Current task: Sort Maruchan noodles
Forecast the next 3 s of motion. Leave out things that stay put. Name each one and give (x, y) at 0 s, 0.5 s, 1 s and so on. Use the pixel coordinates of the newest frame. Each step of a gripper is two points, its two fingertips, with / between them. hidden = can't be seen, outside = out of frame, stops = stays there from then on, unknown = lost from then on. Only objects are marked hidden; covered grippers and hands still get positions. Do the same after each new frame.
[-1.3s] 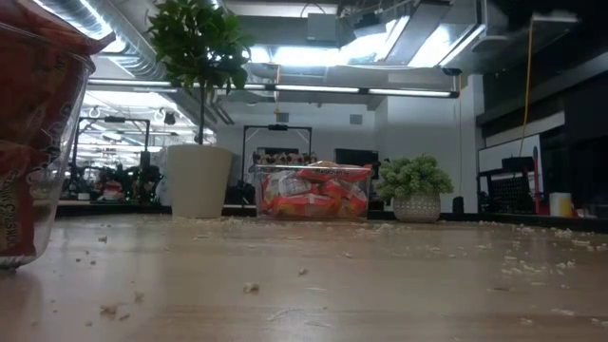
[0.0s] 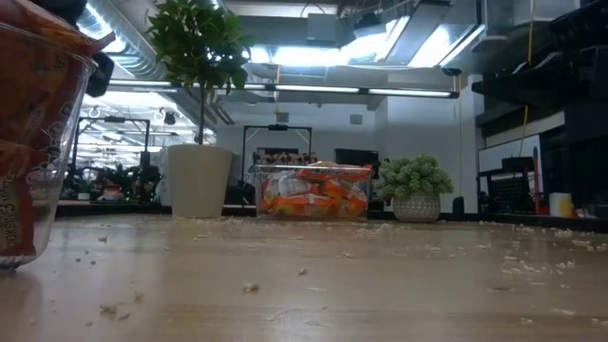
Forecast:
robot's left gripper: outside (78, 28)/(76, 27) stops

